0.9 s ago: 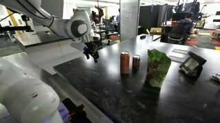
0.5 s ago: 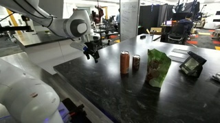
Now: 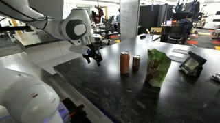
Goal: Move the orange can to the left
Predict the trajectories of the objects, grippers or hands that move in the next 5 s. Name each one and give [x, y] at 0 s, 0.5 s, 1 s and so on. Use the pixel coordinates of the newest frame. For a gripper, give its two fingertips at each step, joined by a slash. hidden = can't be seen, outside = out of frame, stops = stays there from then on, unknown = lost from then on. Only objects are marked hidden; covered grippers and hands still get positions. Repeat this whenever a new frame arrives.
robot gripper: [89, 63]/[99, 66] [91, 68]/[105, 68] [94, 68]/[110, 68] [98, 68]/[114, 66] [103, 69]/[119, 67] [109, 71]/[125, 69] [116, 71]/[128, 68] [123, 70]/[132, 67] [128, 68]/[133, 65] [130, 65]/[134, 62] [128, 62]/[130, 59]

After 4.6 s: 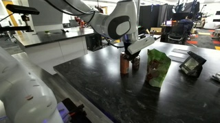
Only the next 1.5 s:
tall orange can: [125, 63] [122, 61] [119, 60] [117, 59]
robot gripper: [130, 64]/[133, 61] [128, 61]/[129, 58] [125, 59]/[125, 56] [123, 58]/[122, 55]

